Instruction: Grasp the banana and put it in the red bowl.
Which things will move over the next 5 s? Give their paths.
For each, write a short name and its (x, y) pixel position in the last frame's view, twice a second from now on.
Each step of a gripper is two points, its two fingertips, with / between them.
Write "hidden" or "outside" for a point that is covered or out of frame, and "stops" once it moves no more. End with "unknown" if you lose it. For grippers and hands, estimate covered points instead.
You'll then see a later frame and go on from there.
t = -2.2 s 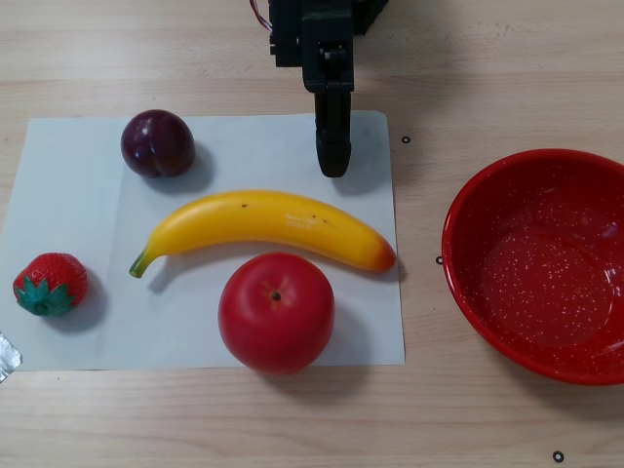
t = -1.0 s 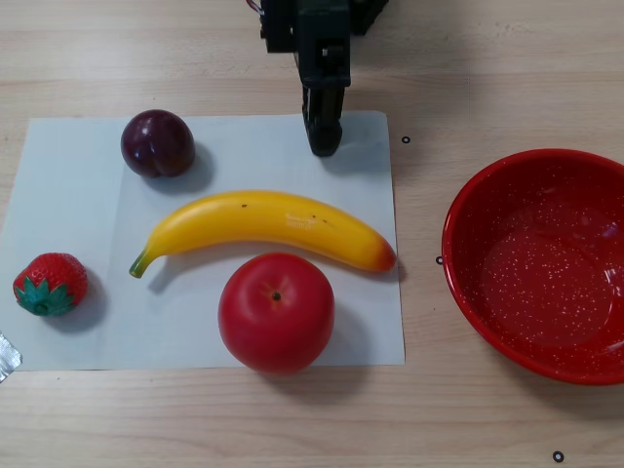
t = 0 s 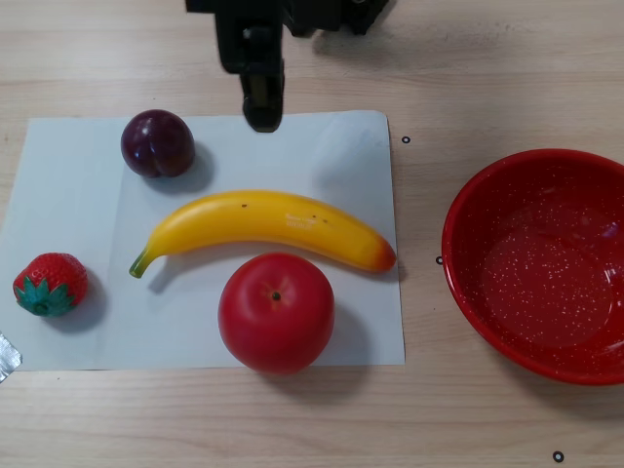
yellow banana: (265, 225) (265, 225) (265, 225) (265, 225) (265, 225) (265, 225) (265, 225) (269, 223) (255, 187) (246, 168) (339, 161)
red tomato: (276, 313) (276, 313) (278, 322) (280, 330) (282, 335) stops
black robot gripper: (263, 130)/(266, 119) (250, 192)/(257, 133) (251, 246)/(258, 149) (258, 265)/(262, 162) (263, 270)/(265, 169) (266, 271)/(267, 177) (267, 265)/(268, 188) (267, 256)/(268, 190) (253, 224)/(256, 159) (244, 207)/(253, 137) (343, 205)/(334, 131)

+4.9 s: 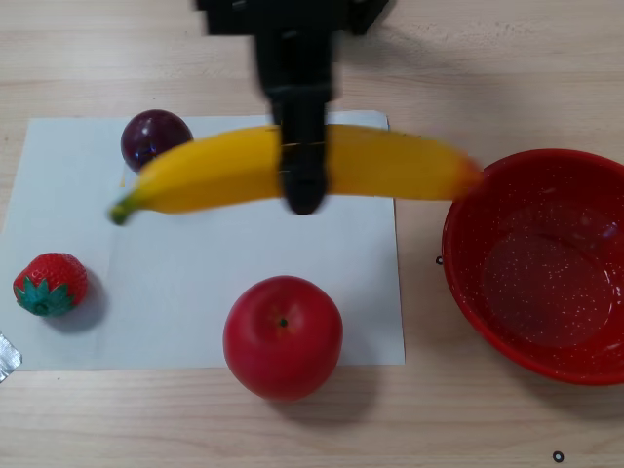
yellow banana: (299, 166) (495, 141) (585, 201) (582, 227) (583, 237) (585, 247) stops
black robot gripper: (304, 210)/(304, 135) (500, 184)/(451, 117) (603, 239)/(539, 181) (596, 266)/(529, 216) (563, 237)/(514, 200) (531, 208)/(498, 184) (479, 193)/(457, 174) (422, 181)/(408, 166) (365, 170)/(360, 158) (355, 172)/(351, 162) (357, 178)/(353, 171)

